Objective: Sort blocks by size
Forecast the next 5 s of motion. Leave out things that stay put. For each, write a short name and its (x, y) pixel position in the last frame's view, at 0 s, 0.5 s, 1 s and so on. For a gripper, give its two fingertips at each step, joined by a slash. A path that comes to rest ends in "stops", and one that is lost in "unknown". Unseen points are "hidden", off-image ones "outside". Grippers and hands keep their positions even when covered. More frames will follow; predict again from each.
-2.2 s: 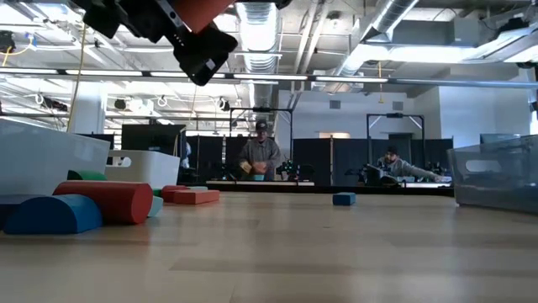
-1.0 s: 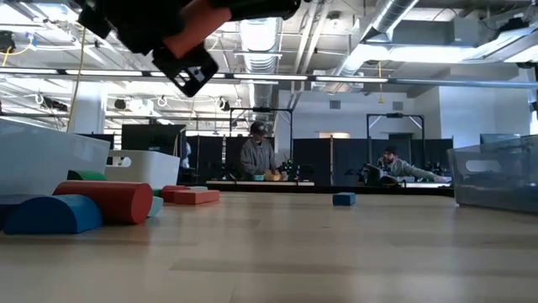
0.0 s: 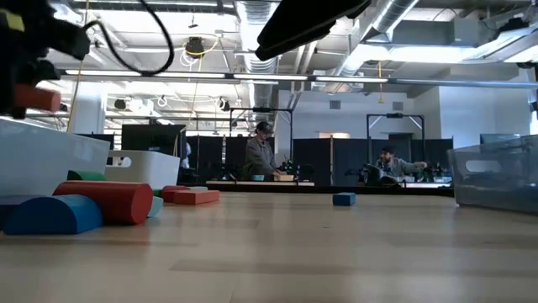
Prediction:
robot's left gripper: (16, 118)/(4, 114) (32, 125)/(20, 122) (126, 55)/(115, 40) (147, 31)/(129, 15) (153, 22)/(133, 9) outside (158, 7)/outside (163, 36)/(146, 21) (169, 50)/(153, 35) (171, 45)/(152, 35) (184, 31)/(172, 11)
robot's right gripper: (266, 40)/(262, 54) (279, 45)/(273, 58) (313, 90)/(303, 91) (349, 139)/(338, 130) (363, 172)/(347, 164) (348, 174)/(333, 169) (346, 188)/(329, 183) (351, 211)/(337, 205) (345, 205)/(335, 200) (345, 191)/(329, 186) (338, 168)/(331, 166)

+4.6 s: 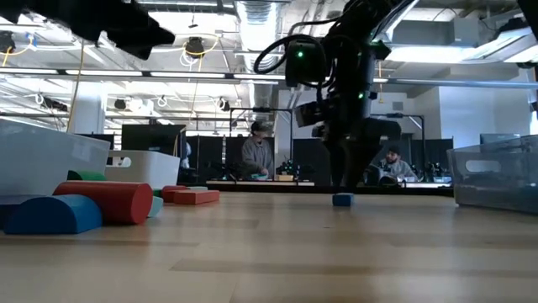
blue rectangular block: (343, 199) (343, 199) (343, 199) (343, 199) (346, 199) (349, 199) (351, 199) (373, 168) (395, 137) (503, 70) (536, 114)
robot's left gripper: (174, 37)/(156, 24) (185, 34)/(175, 12) (186, 39)/(181, 13) (194, 47)/(191, 24) (198, 59)/(197, 39) (198, 60)/(198, 41) (202, 67)/(204, 49) (204, 68)/(206, 51) (204, 68)/(205, 51) (207, 75)/(210, 60) (207, 76)/(210, 62)
robot's right gripper: (349, 188)/(336, 183) (336, 167)/(333, 166) (342, 164)/(355, 163) (324, 162)/(352, 164) (333, 187)/(365, 192) (329, 195)/(359, 200) (337, 202)/(365, 203) (356, 211)/(369, 210) (393, 135)/(405, 138) (517, 67)/(527, 72) outside

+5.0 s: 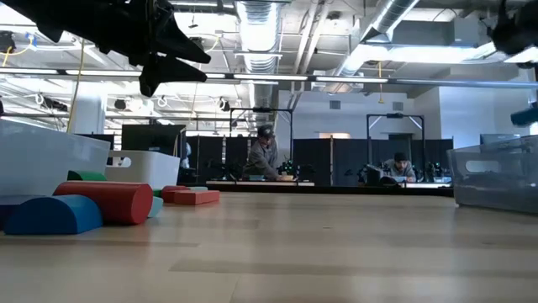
robot's left gripper: (207, 76)/(210, 62) (207, 75)/(210, 60) (199, 87)/(199, 71) (153, 153)/(154, 143) (158, 161)/(160, 159) (154, 157)/(155, 155) (188, 119)/(189, 111) (224, 66)/(225, 57) (221, 69)/(221, 61) stops
robot's right gripper: outside outside (530, 99)/outside (454, 63)/(466, 86) (416, 80)/(427, 102) (434, 76)/(434, 98) outside/(533, 125) outside outside outside outside

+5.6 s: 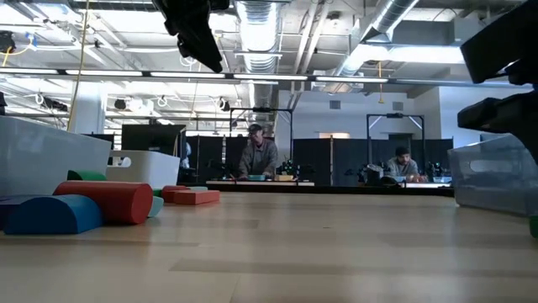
green rectangular block: (536, 227) (536, 227) (536, 227) (536, 227) hidden (491, 200) (470, 115) (514, 72) (528, 99) (533, 134) (526, 185)
robot's left gripper: (219, 71)/(219, 63) (219, 71)/(219, 63) (219, 70)/(219, 63) (219, 71)/(218, 63) (218, 71)/(218, 64) (219, 70)/(219, 63) (224, 67)/(224, 60) (224, 67)/(224, 60) (225, 68)/(224, 61) (212, 123)/(207, 118) (174, 161)/(164, 156)
robot's right gripper: outside outside outside outside outside (523, 202)/(492, 202) (476, 114)/(462, 121) (530, 73)/(517, 79) outside outside outside

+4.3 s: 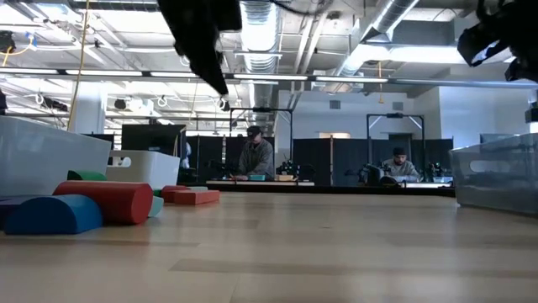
green rectangular block: (535, 114) (528, 165) (523, 205) stops
orange-red rectangular block: (197, 196) (197, 196) (201, 197) (219, 198) (224, 198) (224, 198) (225, 198) (227, 195) (237, 164) (258, 100) (280, 36)
robot's left gripper: (225, 95)/(222, 88) (183, 147)/(172, 142) (160, 189)/(150, 184) (206, 195)/(199, 189) (210, 175)/(200, 171) (223, 180)/(207, 181) (222, 195)/(201, 196) (217, 202)/(206, 202) (247, 161)/(240, 158) (293, 54)/(288, 40) (290, 22)/(283, 5)
robot's right gripper: outside outside outside outside outside outside (532, 93)/(524, 104) (530, 93)/(523, 105) (468, 16)/(460, 42) outside/(360, 2) (322, 4)/(316, 9)

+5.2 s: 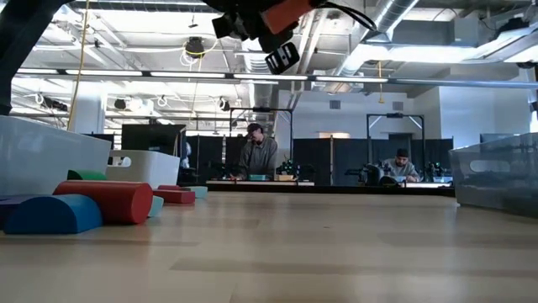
orange-red rectangular block: (288, 10) (283, 4) (287, 7) (386, 19) (464, 17) (533, 67) hidden (533, 111) (522, 104) (516, 133) (513, 171)
dark red rectangular block: (174, 196) (174, 196) (174, 196) (174, 196) (174, 196) (174, 196) (174, 196) (174, 196) (176, 197) (204, 151) (238, 94)
robot's left gripper: (290, 16)/outside (289, 8)/outside (292, 21)/outside (268, 61)/(261, 29) (203, 102)/(188, 85) (176, 139)/(157, 129) (174, 164)/(150, 159) (174, 187)/(155, 186) (175, 199)/(160, 201) (172, 199)/(162, 200) (214, 154)/(207, 154)
robot's right gripper: (310, 3)/(305, 7) (304, 4)/(302, 6) (310, 6)/(308, 8) (411, 20)/(406, 23) (495, 7)/(491, 15) outside outside outside outside outside (491, 68)/(498, 83)

